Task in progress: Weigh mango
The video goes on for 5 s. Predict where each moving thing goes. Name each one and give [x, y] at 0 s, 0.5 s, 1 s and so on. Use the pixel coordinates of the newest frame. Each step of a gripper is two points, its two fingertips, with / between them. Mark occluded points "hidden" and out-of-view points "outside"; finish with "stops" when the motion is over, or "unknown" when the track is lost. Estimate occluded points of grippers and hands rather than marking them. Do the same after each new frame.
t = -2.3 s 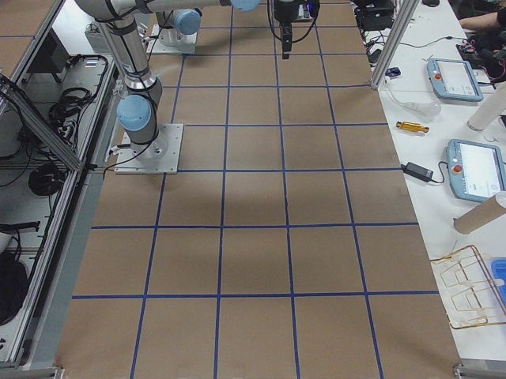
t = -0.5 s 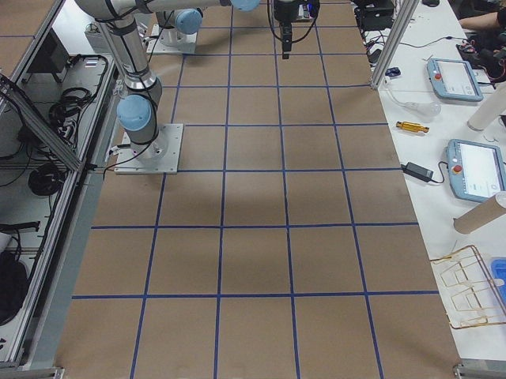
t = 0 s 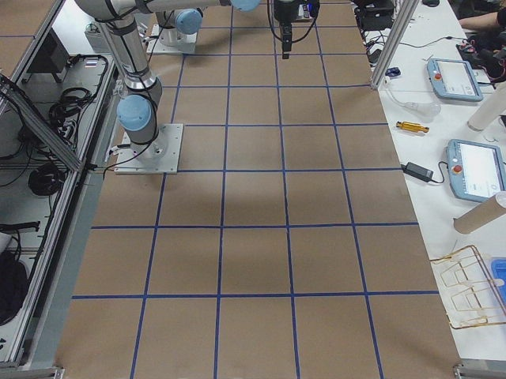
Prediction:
robot's left gripper: outside outside outside outside [297, 7]/[287, 8] [296, 10]/[286, 12] [296, 12]/[287, 13] [298, 12]/[285, 13] [299, 4]/[285, 6] outside outside

